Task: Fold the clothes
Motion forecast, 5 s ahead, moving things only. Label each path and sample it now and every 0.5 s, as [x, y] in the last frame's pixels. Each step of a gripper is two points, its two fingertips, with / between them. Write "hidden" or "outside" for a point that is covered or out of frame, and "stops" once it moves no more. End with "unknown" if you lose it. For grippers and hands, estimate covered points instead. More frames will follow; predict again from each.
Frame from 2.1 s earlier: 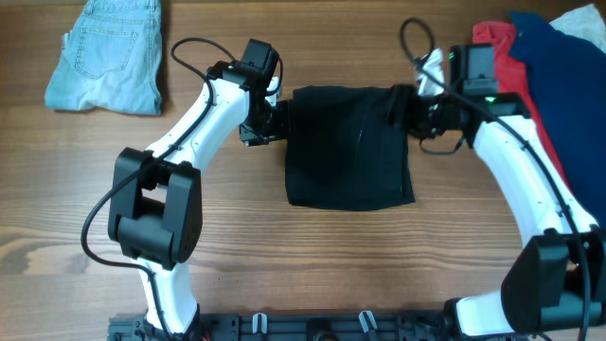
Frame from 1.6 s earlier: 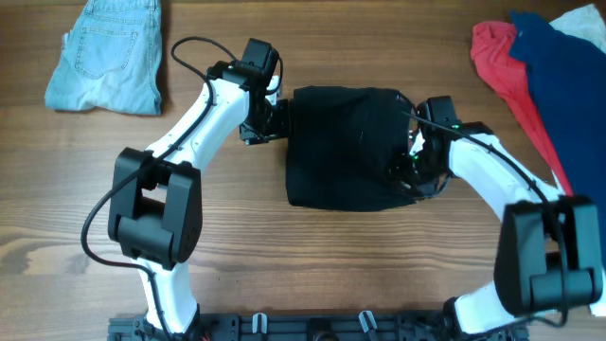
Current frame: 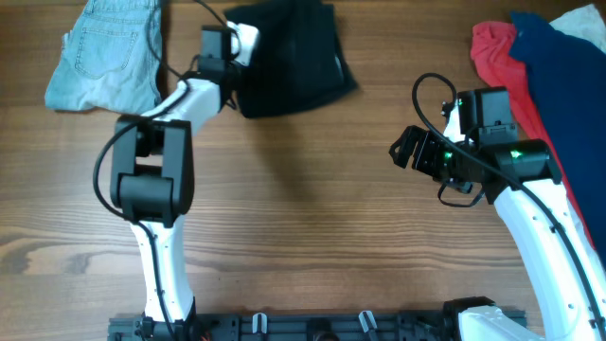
black folded shorts: [289, 55] [219, 35] [187, 32] [157, 35] [133, 41] [118, 57] stops
robot's left gripper: [253, 66]/[254, 66] [171, 35]/[172, 35] [144, 24]/[145, 24] [108, 33]/[109, 32] [71, 39]/[75, 35] [46, 57]/[68, 37] [80, 74]/[80, 74] [66, 39]/[66, 38] [119, 69]/[130, 61] [71, 28]/outside [208, 95]/[253, 86]
robot's right gripper: [394, 150]/[435, 169] [394, 152]/[436, 170] [394, 155]/[436, 174] [394, 156]/[436, 174] [395, 161]/[437, 181] [394, 163]/[436, 182] [393, 165]/[435, 184] [393, 165]/[435, 184] [393, 167]/[436, 187] [403, 149]/[450, 163] [451, 218]/[503, 225]

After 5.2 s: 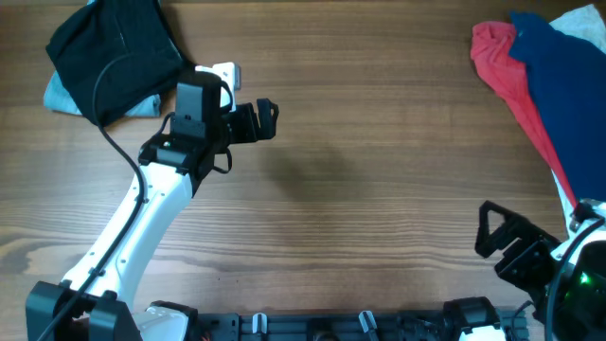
robot's left gripper: [233, 113]/[275, 109] [233, 112]/[275, 109] [233, 112]/[275, 109] [233, 113]/[275, 109] [233, 112]/[275, 109] [233, 113]/[275, 109] [231, 128]/[273, 123] [209, 152]/[254, 151] [172, 173]/[218, 171] [165, 179]/[209, 177] [166, 182]/[211, 180]
robot's right gripper: [485, 205]/[534, 234] [492, 203]/[538, 236] [499, 189]/[546, 212] [451, 168]/[493, 174] [433, 173]/[480, 171] [422, 179]/[473, 170] stops

